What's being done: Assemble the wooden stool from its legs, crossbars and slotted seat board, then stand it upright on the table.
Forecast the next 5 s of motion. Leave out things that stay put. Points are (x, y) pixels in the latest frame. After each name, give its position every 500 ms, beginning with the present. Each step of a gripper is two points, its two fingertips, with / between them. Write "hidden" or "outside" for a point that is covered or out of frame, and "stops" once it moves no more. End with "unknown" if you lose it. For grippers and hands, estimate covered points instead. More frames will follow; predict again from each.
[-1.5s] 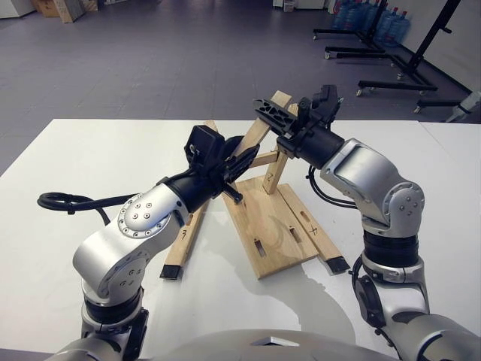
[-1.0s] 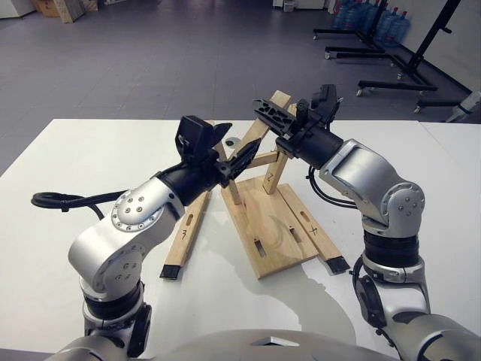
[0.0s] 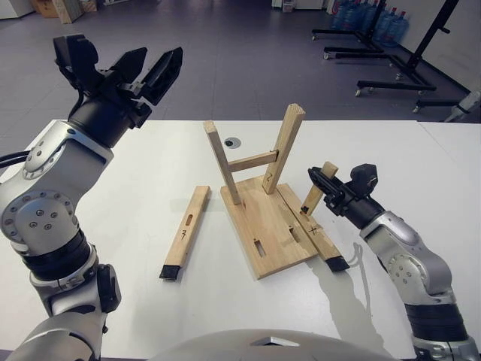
short wooden crossbar: (319, 188) (318, 191) (317, 194) (319, 193) (321, 192) (325, 190) (329, 188) (326, 188) stops
wooden leg marked 4: (311, 226) (310, 225) (309, 224) (312, 221) (316, 217) (318, 216) stops
left gripper: (146, 48)/(181, 47) (148, 49)/(184, 49) (151, 50)/(186, 50) (153, 50)/(188, 49) (155, 50)/(189, 49) (156, 52)/(191, 50) (157, 53)/(192, 52) (156, 55)/(191, 54) (158, 54)/(192, 54) (160, 55)/(194, 55) (161, 55)/(196, 55)
right gripper: (308, 169)/(320, 168) (308, 172)/(320, 171) (307, 175)/(319, 174) (309, 174)/(321, 173) (311, 174)/(323, 171) (307, 183)/(327, 181) (304, 193)/(331, 190) (327, 97)/(356, 95) (315, 81)/(346, 79) (308, 116)/(336, 113) (321, 121)/(346, 121)

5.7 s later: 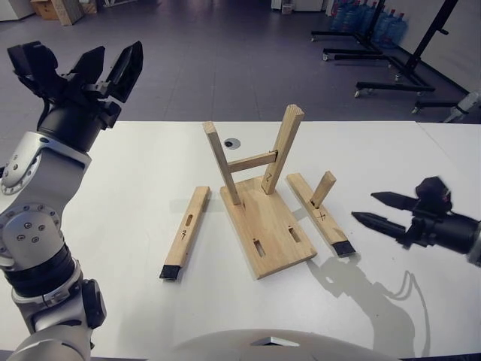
short wooden crossbar: (323, 190) (324, 190) (324, 190) (325, 190) (398, 59) (373, 56) (324, 92) (319, 96) (313, 100) (313, 105) (300, 120)
wooden leg marked 4: (319, 214) (320, 214) (319, 214) (318, 213) (345, 92) (305, 99) (262, 130) (259, 133) (256, 135) (260, 143) (249, 145)
left gripper: (104, 47)/(141, 41) (112, 52)/(149, 49) (115, 52)/(151, 49) (119, 53)/(154, 50) (166, 28)/(177, 20) (221, 89)/(219, 68) (255, 101)/(253, 76) (254, 101)/(254, 80) (254, 101)/(255, 84) (253, 105)/(256, 92) (247, 110)/(256, 102)
right gripper: (351, 213)/(371, 194) (316, 226)/(345, 212) (317, 225)/(340, 214) (318, 225)/(334, 217) (348, 118)/(368, 114) (325, 139)/(340, 128) (285, 170)/(296, 157) (281, 172)/(292, 159) (277, 174)/(288, 162) (279, 175)/(288, 162) (304, 167)/(302, 154)

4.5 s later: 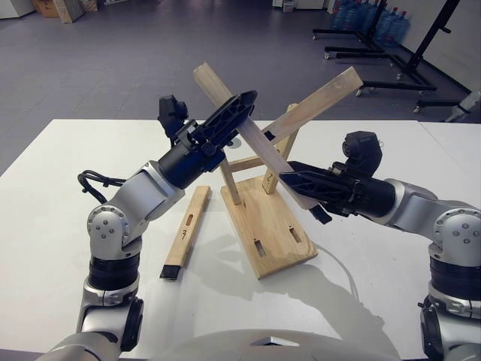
short wooden crossbar: (313, 105) (300, 120) (293, 140) (291, 163) (289, 186) (286, 188) (283, 186) (286, 190) (284, 190) (286, 194) (287, 195)
wooden leg marked 4: (260, 143) (249, 145) (246, 158) (248, 178) (250, 197) (248, 196) (246, 191) (250, 197) (249, 198) (249, 200) (248, 202)
wooden stool seat with two legs: (263, 205) (263, 205) (263, 205) (263, 205) (263, 205) (257, 199) (253, 196) stops
left gripper: (253, 105)/(256, 92) (247, 110)/(256, 102) (245, 126)/(259, 123) (245, 149)/(264, 151) (246, 171)/(269, 178) (245, 174)/(270, 182) (243, 171)/(270, 180) (247, 175)/(274, 187) (246, 177)/(271, 188) (246, 181)/(271, 193) (247, 183)/(271, 196)
right gripper: (279, 175)/(288, 162) (304, 167)/(302, 154) (313, 177)/(311, 162) (313, 199)/(315, 181) (313, 221)/(320, 201) (311, 229)/(319, 207) (308, 229)/(316, 207) (307, 229)/(315, 208) stops

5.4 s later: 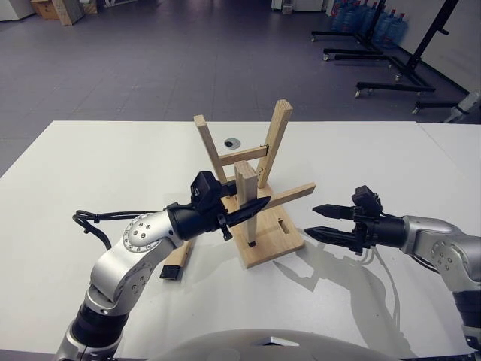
short wooden crossbar: (288, 196) (288, 201) (287, 206) stops
wooden leg marked 4: (248, 202) (248, 208) (249, 213) (250, 215) stops
wooden leg marked 3: (186, 232) (186, 232) (186, 232) (186, 232) (186, 232) (182, 233) (165, 234) (165, 234) (148, 198) (120, 140) (161, 82)
left gripper: (247, 184)/(271, 197) (252, 190)/(271, 206) (258, 196)/(271, 215) (250, 204)/(263, 230) (228, 205)/(248, 238) (179, 211)/(214, 226) (144, 193)/(191, 197) (151, 220)/(180, 220) (137, 200)/(159, 198) (109, 148)/(132, 147) (149, 96)/(172, 100)
right gripper: (304, 230)/(312, 208) (304, 231)/(312, 210) (304, 233)/(312, 212) (303, 233)/(312, 213) (302, 232)/(311, 212) (302, 240)/(312, 221) (301, 241)/(312, 223) (301, 237)/(311, 218) (311, 221)/(322, 203) (327, 197)/(340, 181) (350, 119)/(346, 115)

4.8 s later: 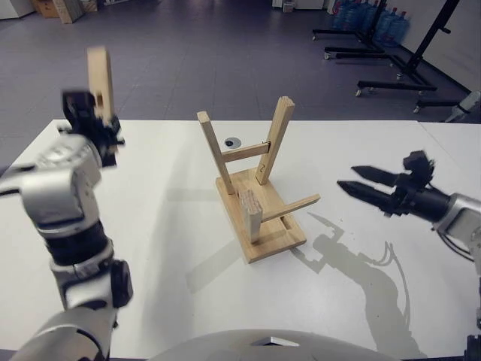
short wooden crossbar: (290, 208) (291, 208) (290, 208) (290, 208) (290, 208) (290, 208) (290, 208) (290, 208) (290, 208) (289, 208) (276, 204)
wooden leg marked 4: (252, 215) (253, 216) (252, 215) (252, 215) (252, 215) (252, 215) (252, 215) (252, 215) (252, 215) (252, 215) (236, 206)
wooden leg marked 3: (103, 105) (249, 47) (286, 103) (293, 111) (293, 115) (296, 117) (294, 121) (314, 102) (338, 81) (352, 69) (341, 71)
left gripper: (92, 117)/(116, 116) (234, 65)/(257, 77) (250, 135)/(273, 150) (256, 141)/(280, 157) (257, 143)/(281, 160) (259, 146)/(283, 162) (255, 131)/(282, 151) (180, 100)/(198, 106) (172, 136)/(188, 148) (240, 219)/(265, 259) (225, 216)/(246, 253)
right gripper: (337, 183)/(351, 168) (370, 23)/(339, 37) (322, 75)/(300, 102) (298, 41)/(261, 67) (294, 45)/(264, 65) (288, 61)/(270, 70) (287, 64)/(271, 73) (311, 49)/(298, 58) (336, 32)/(326, 41) (350, 21)/(343, 30) (339, 21)/(331, 30)

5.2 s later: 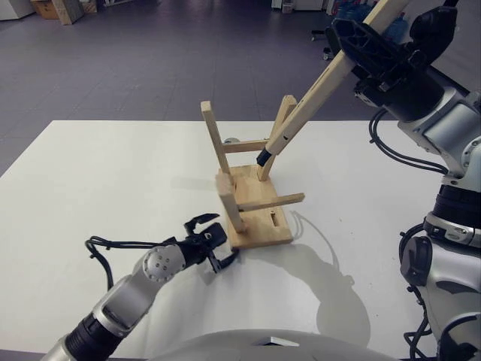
short wooden crossbar: (271, 202) (254, 193) (238, 183) (234, 181) (234, 181) (234, 181) (234, 181) (233, 182) (230, 182) stops
wooden leg marked 4: (230, 202) (216, 186) (201, 169) (198, 166) (198, 166) (198, 166) (198, 166) (197, 166) (194, 165) stops
wooden leg marked 3: (337, 72) (334, 113) (332, 154) (319, 168) (304, 176) (295, 179) (291, 181) (288, 183) (282, 183) (276, 183) (275, 183)
wooden stool seat with two legs: (251, 183) (249, 176) (248, 168) stops
left gripper: (219, 215)/(238, 251) (182, 198)/(208, 228) (144, 182)/(178, 205) (138, 183)/(173, 206) (140, 190)/(175, 212) (142, 193)/(177, 215) (145, 193)/(179, 215) (147, 193)/(180, 216) (148, 194)/(182, 216) (150, 194)/(184, 217) (153, 195)/(186, 217)
right gripper: (334, 20)/(326, 29) (325, 76)/(323, 76) (315, 131)/(321, 122) (303, 150)/(311, 138) (292, 159)/(300, 147) (284, 164)/(292, 152) (279, 168)/(287, 155) (275, 171)/(282, 158) (267, 172)/(275, 158) (259, 173)/(267, 158) (257, 173)/(266, 158)

